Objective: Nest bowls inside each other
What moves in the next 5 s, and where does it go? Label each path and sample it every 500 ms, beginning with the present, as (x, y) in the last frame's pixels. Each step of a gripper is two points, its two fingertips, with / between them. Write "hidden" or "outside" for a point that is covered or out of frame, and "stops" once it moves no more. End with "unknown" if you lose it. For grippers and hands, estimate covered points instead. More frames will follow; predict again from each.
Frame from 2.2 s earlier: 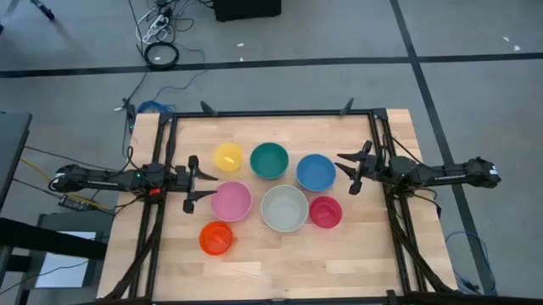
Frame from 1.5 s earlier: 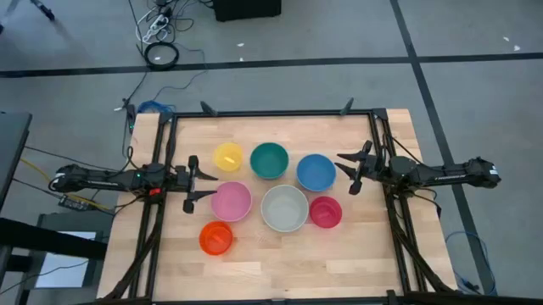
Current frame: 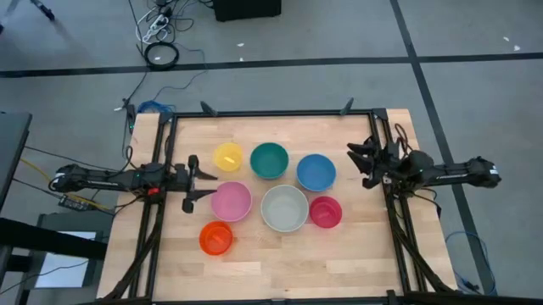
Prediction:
blue bowl: (316, 172) (316, 172) (316, 172) (316, 172) (316, 172) (316, 172) (316, 172) (316, 172) (313, 164) (304, 163) (286, 201)
robot's left gripper: (218, 179)/(216, 191) (198, 156)/(196, 168) (196, 150)/(194, 161) (197, 148)/(195, 158) (199, 144)/(206, 154) (209, 162)/(210, 174) (209, 161)/(211, 171) (211, 161)/(213, 171) (214, 160)/(217, 170) stops
robot's right gripper: (348, 151)/(348, 145) (332, 135)/(334, 128) (335, 114)/(336, 109) (334, 115)/(335, 109) (323, 127)/(329, 122) (326, 143)/(333, 136) (324, 157)/(332, 150) (322, 165)/(330, 159) (326, 155)/(326, 155) (313, 156)/(313, 156) (293, 188)/(293, 188)

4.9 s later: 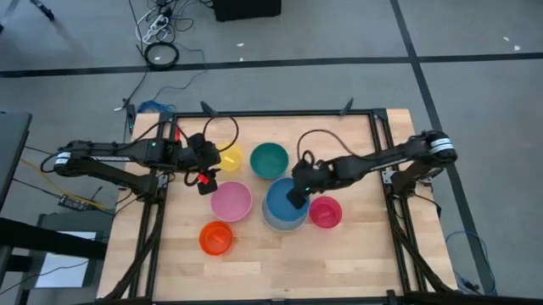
light pink bowl: (231, 201) (231, 201) (231, 201) (231, 201) (231, 201) (231, 201) (231, 201) (231, 201) (231, 201) (232, 202) (246, 204)
robot's left gripper: (218, 159)/(220, 169) (213, 161)/(216, 171) (213, 161)/(216, 171) (213, 161)/(216, 171) (214, 161)/(217, 171) (214, 161)/(217, 171) (203, 173)/(207, 183) (210, 185)/(217, 191) (211, 189)/(218, 196) (219, 193)/(220, 194) (239, 187)/(239, 188)
robot's right gripper: (296, 185)/(296, 185) (290, 193)/(295, 188) (294, 191)/(301, 184) (291, 189)/(297, 183) (293, 189)/(295, 187) (299, 190)/(299, 190) (318, 160)/(319, 159) (320, 171)/(327, 165) (316, 178)/(325, 169) (316, 175)/(324, 167) (316, 171)/(324, 164)

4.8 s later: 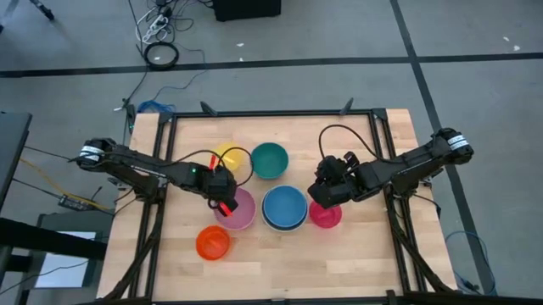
light pink bowl: (235, 208) (261, 197) (275, 199) (279, 202) (283, 205) stops
robot's left gripper: (226, 193)/(227, 194) (255, 180)/(255, 181) (268, 183)/(268, 183) (271, 182)/(273, 185) (275, 180)/(279, 187) (264, 149)/(268, 159) (255, 141)/(260, 151) (252, 142)/(257, 152) (227, 145)/(231, 154) stops
robot's right gripper: (316, 173)/(324, 165) (316, 170)/(325, 163) (324, 170)/(333, 163) (324, 170)/(333, 163) (318, 169)/(328, 162) (291, 170)/(298, 164) (273, 180)/(278, 176) (272, 174)/(277, 170) (266, 159)/(271, 151) (253, 175)/(259, 166) (253, 178)/(259, 169)

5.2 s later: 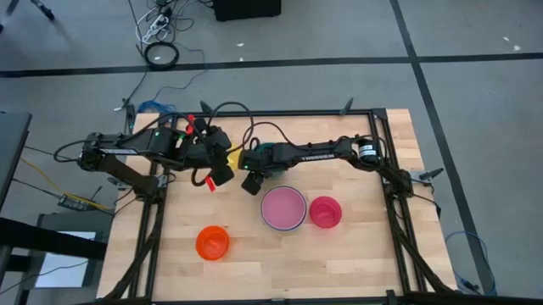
teal bowl: (269, 161) (275, 172) (281, 182) (285, 193) (283, 202) (283, 205) stops
robot's left gripper: (225, 142)/(230, 151) (225, 141)/(230, 151) (224, 136)/(230, 145) (224, 134)/(230, 143) (224, 134)/(230, 144) (224, 134)/(230, 144) (223, 134)/(230, 144) (212, 159)/(215, 169) (208, 207)/(208, 217) (207, 218)/(208, 228) (205, 223)/(206, 233)
robot's right gripper: (254, 177)/(259, 170) (260, 170)/(260, 170) (277, 176)/(277, 176) (281, 217)/(281, 217) (276, 221)/(276, 221) (275, 227)/(275, 227) (278, 233)/(279, 229) (305, 202)/(310, 191) (323, 173)/(332, 165) (331, 178)/(341, 170) (332, 180)/(341, 172)

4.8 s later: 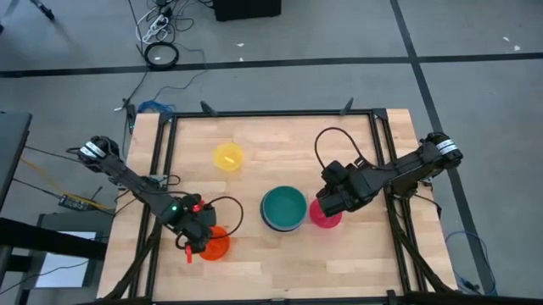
orange bowl: (213, 242) (211, 241) (212, 238) (252, 209) (274, 199) (279, 202) (278, 205) stops
robot's left gripper: (203, 222)/(204, 231) (204, 225)/(205, 232) (209, 227)/(209, 227) (253, 188)/(253, 188) (275, 182)/(275, 182) (272, 189)/(272, 189) (273, 192)/(273, 192) (278, 193)/(279, 195) (275, 194)/(278, 202) stops
robot's right gripper: (332, 180)/(341, 172) (332, 180)/(341, 172) (332, 180)/(341, 172) (334, 180)/(342, 172) (337, 183)/(347, 175) (338, 186)/(348, 179) stops

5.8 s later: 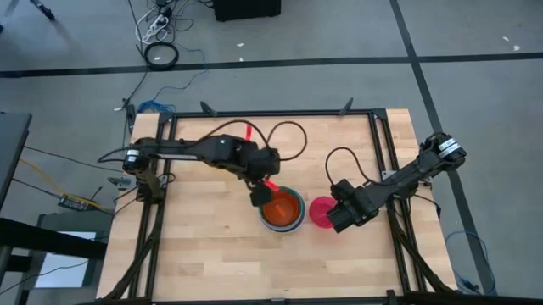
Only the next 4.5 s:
magenta bowl: (325, 212) (325, 212) (327, 209) (327, 195) (299, 193) (280, 201) (279, 207) stops
robot's left gripper: (264, 172)/(268, 186) (229, 150)/(236, 164) (197, 158)/(206, 169) (205, 179)/(213, 189) (216, 174)/(223, 185) (218, 171)/(226, 182) (218, 167)/(226, 177) (225, 162)/(224, 173) (224, 166)/(223, 176) (229, 167)/(228, 174)
robot's right gripper: (344, 205)/(353, 197) (334, 208)/(343, 202) (334, 203)/(338, 201) (347, 186)/(347, 186) (296, 181)/(296, 181) (287, 195)/(288, 193) (289, 188)/(295, 179) (306, 172)/(314, 163) (306, 179)/(313, 170) (304, 184)/(311, 176)

